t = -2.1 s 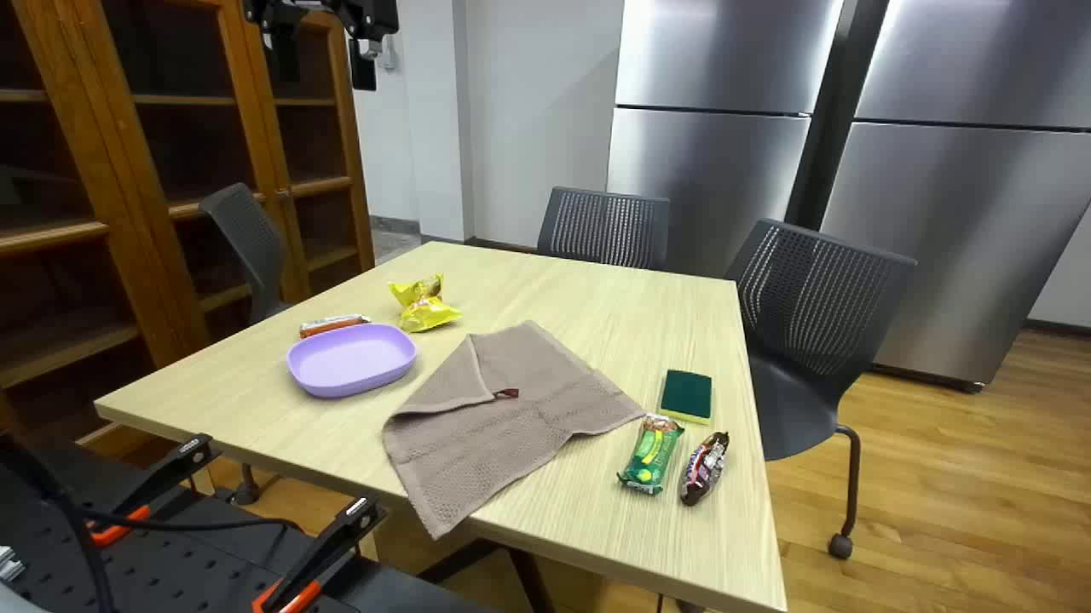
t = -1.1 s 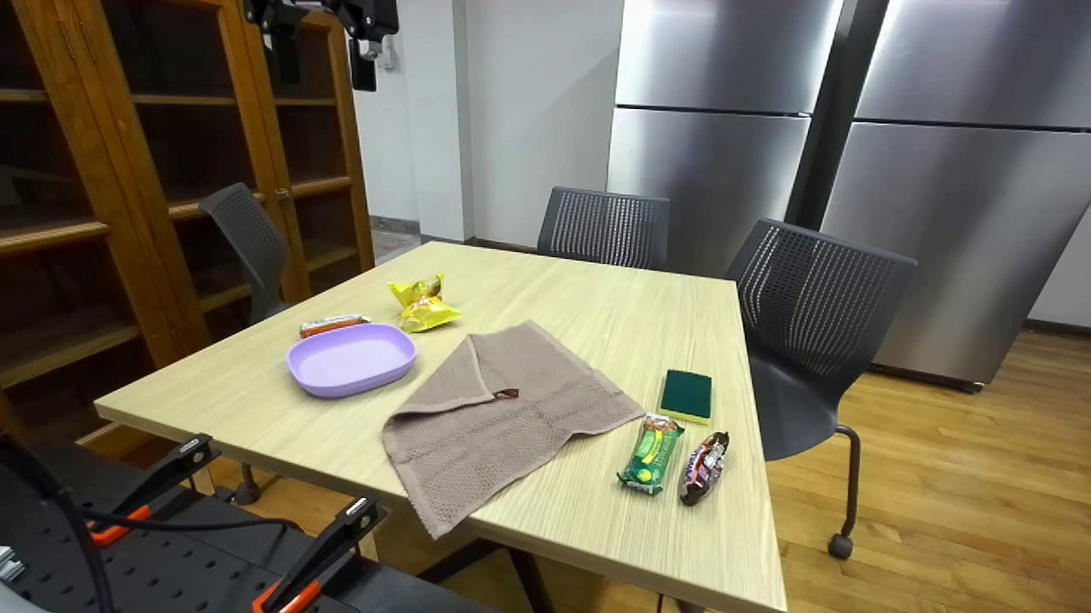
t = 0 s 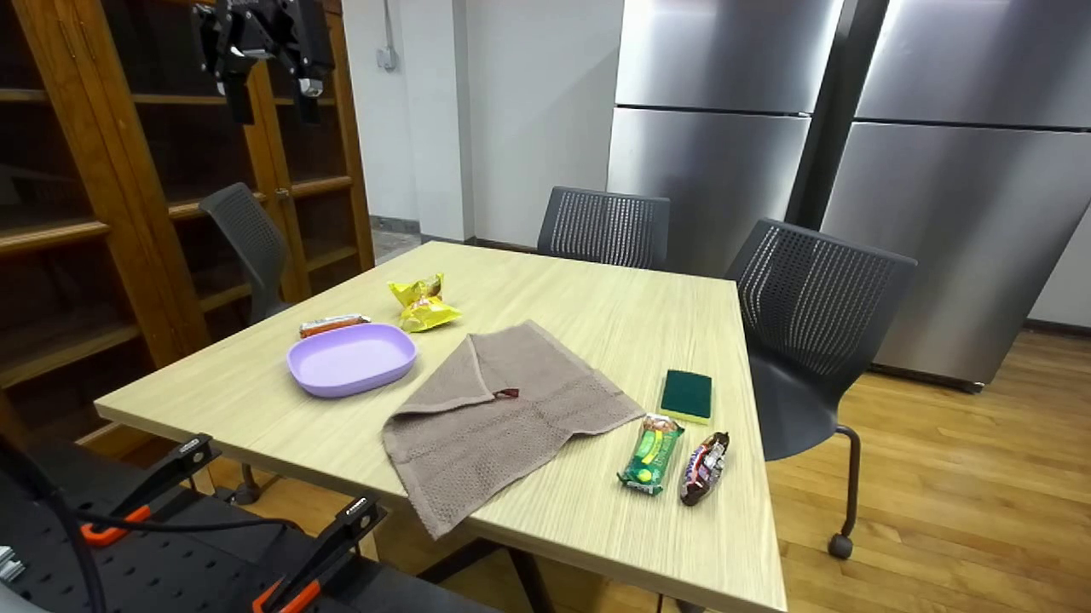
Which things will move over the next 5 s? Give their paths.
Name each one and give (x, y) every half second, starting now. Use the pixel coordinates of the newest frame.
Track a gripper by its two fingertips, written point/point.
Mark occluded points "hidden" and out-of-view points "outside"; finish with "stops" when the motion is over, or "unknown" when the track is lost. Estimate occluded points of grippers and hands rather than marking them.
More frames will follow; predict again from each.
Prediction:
gripper: (315, 121)/(250, 122) (312, 153)/(260, 154) (309, 172)/(270, 176) (295, 187)/(264, 186) (297, 210)/(270, 203) (309, 241)/(285, 232) (311, 255)/(287, 246) (312, 255)/(288, 245) (321, 259)/(297, 249) (337, 274)/(312, 261) (339, 288)/(316, 275)

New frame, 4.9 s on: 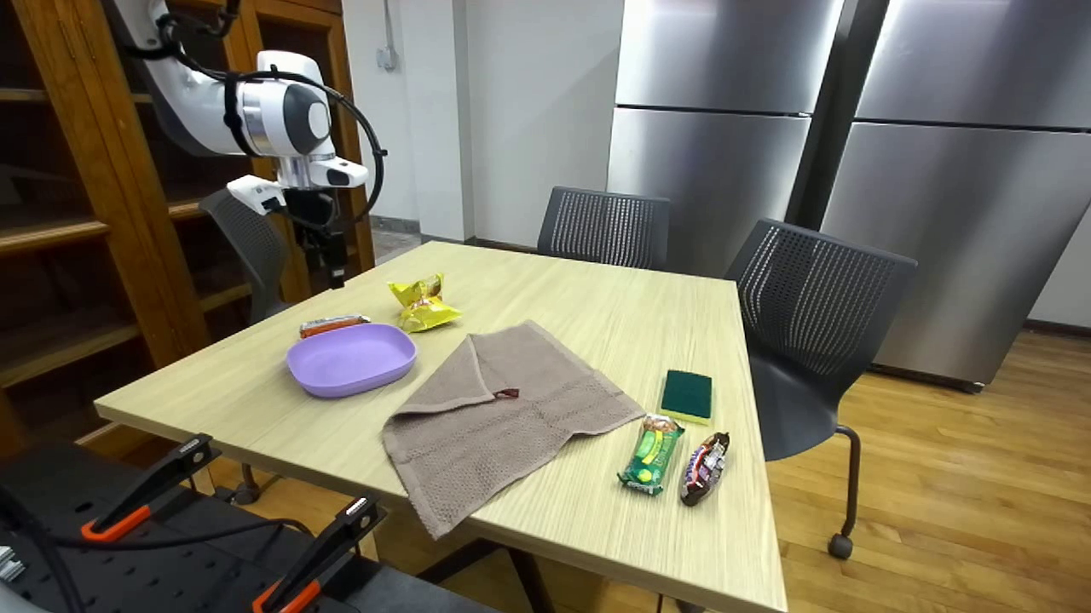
orange-red wrapped snack bar: (334, 325) (334, 325) (334, 325) (333, 325) (331, 323) (330, 318) (327, 305) (324, 302) (320, 312) (319, 322) (322, 329)
gripper: (339, 287)/(316, 273) (334, 303)/(313, 288) (337, 319)/(317, 302) (341, 326)/(322, 310) (339, 328)/(328, 319) (338, 323)/(329, 316) (335, 310)/(326, 304) (333, 306)/(324, 299) (329, 315)/(319, 309) (327, 331)/(317, 325) (332, 340)/(322, 334)

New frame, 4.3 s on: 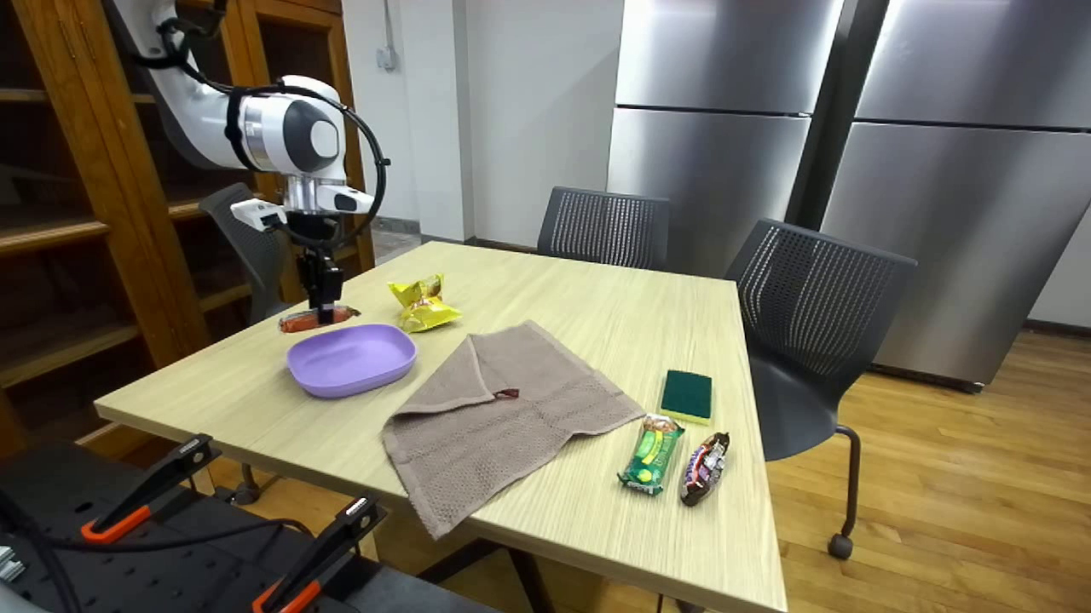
orange-red wrapped snack bar: (317, 318) (321, 325) (324, 332) (328, 339) (331, 343) stops
gripper: (327, 322)/(318, 316) (328, 338)/(319, 333) (333, 341)/(324, 335) (337, 343)/(328, 337) (341, 344)/(331, 337) (346, 342)/(336, 335) (356, 337)/(335, 323) (371, 324)/(350, 310) (385, 320)/(365, 306) (411, 324)/(390, 310) (439, 335)/(420, 320)

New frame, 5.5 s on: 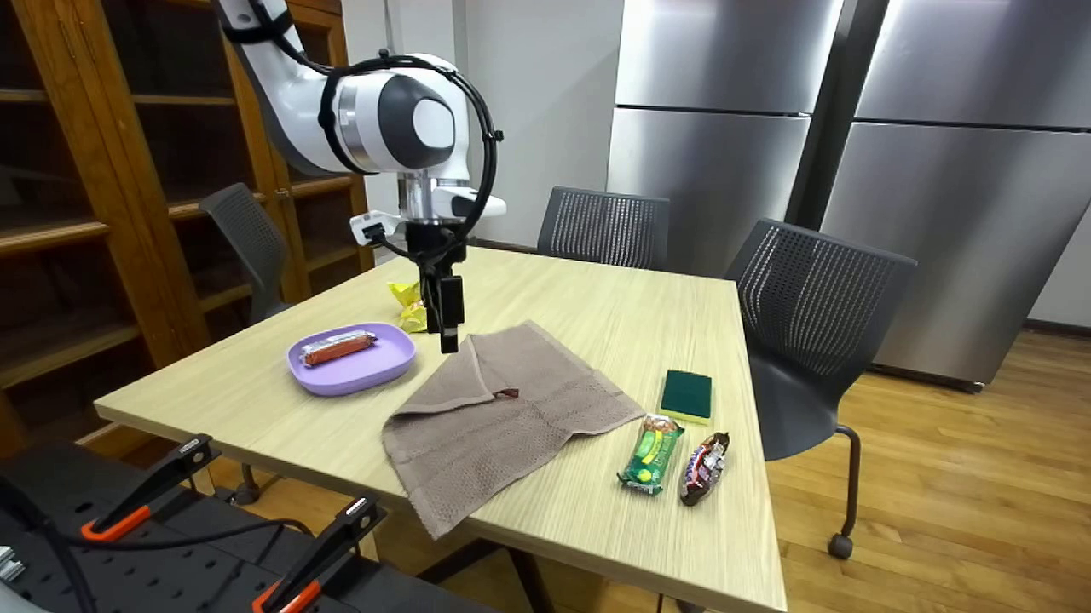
gripper: (451, 351)/(434, 334) (453, 357)/(436, 339) (454, 358)/(437, 340) (483, 351)/(461, 333) (523, 358)/(491, 340) (560, 369)/(519, 350) (600, 386)/(552, 365) (627, 407)/(575, 382) (642, 430)/(589, 403) (662, 442)/(608, 414) (675, 455)/(620, 425)

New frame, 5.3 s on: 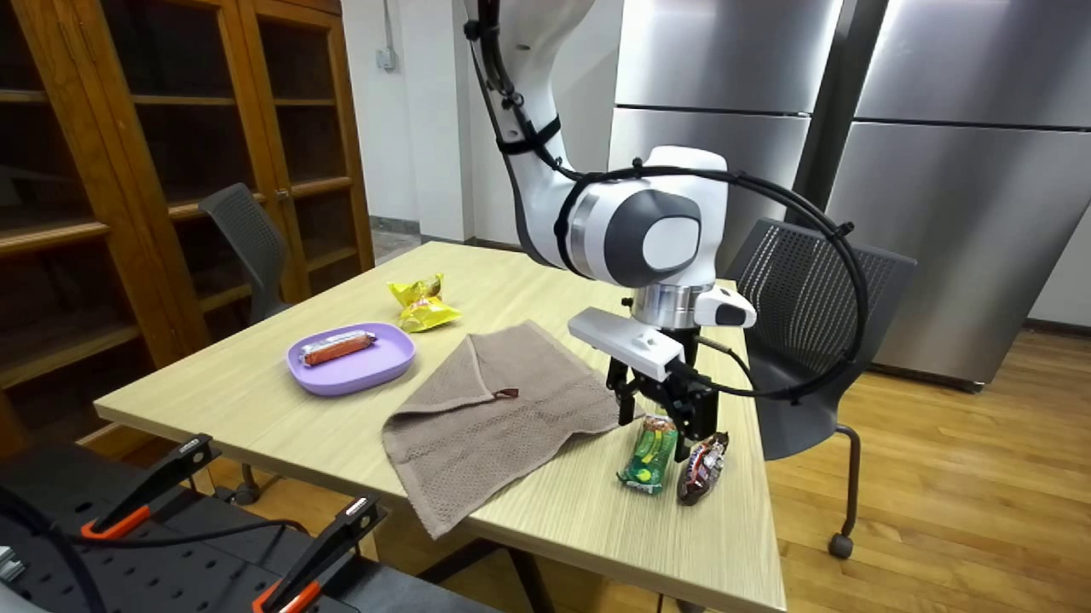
green wrapped snack bar: (651, 453) (651, 453) (651, 453) (645, 449) (638, 432) (625, 399) (584, 377) (530, 364) (474, 351) (427, 341) (397, 336)
gripper: (681, 461)/(626, 429) (680, 462)/(625, 430) (678, 466)/(623, 433) (665, 465)/(633, 446) (658, 446)/(636, 433) (644, 410)/(623, 399) (604, 386)/(583, 377) (545, 366)/(526, 358) (485, 354)/(469, 346) (438, 346)/(423, 339) (406, 340)/(392, 334)

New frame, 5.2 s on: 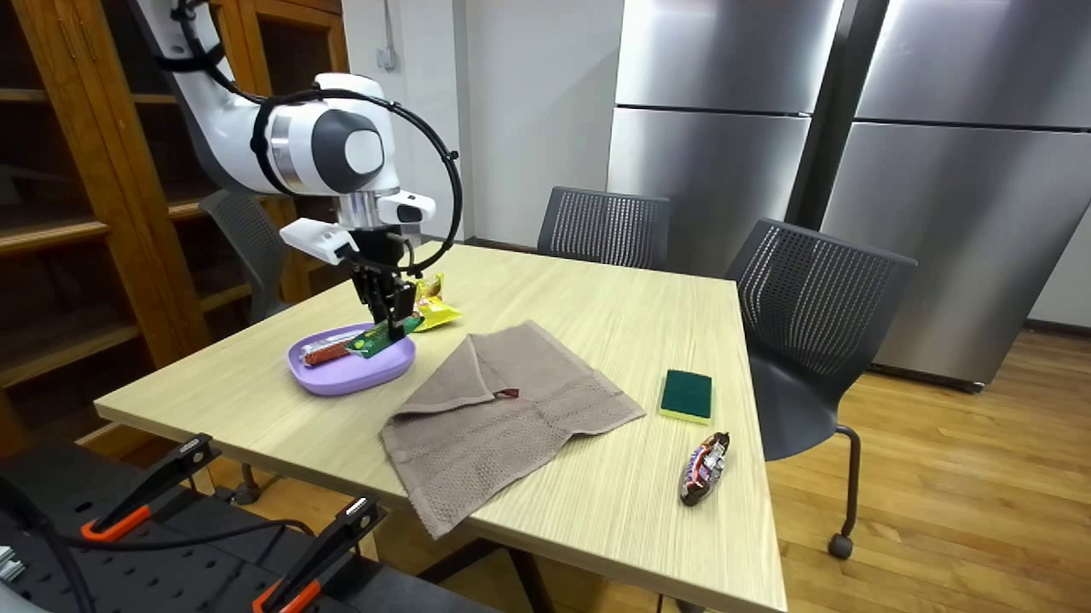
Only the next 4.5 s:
green wrapped snack bar: (385, 334) (367, 335) (356, 339) (347, 343) (344, 347) (355, 359) stops
gripper: (398, 339)/(384, 332) (381, 337)/(367, 331) (363, 339)/(350, 332) (360, 345)/(349, 338) (358, 351)/(348, 344) (362, 350)/(343, 336) (379, 343)/(357, 325) (418, 336)/(397, 316) (466, 338)/(442, 318) (528, 350)/(497, 328)

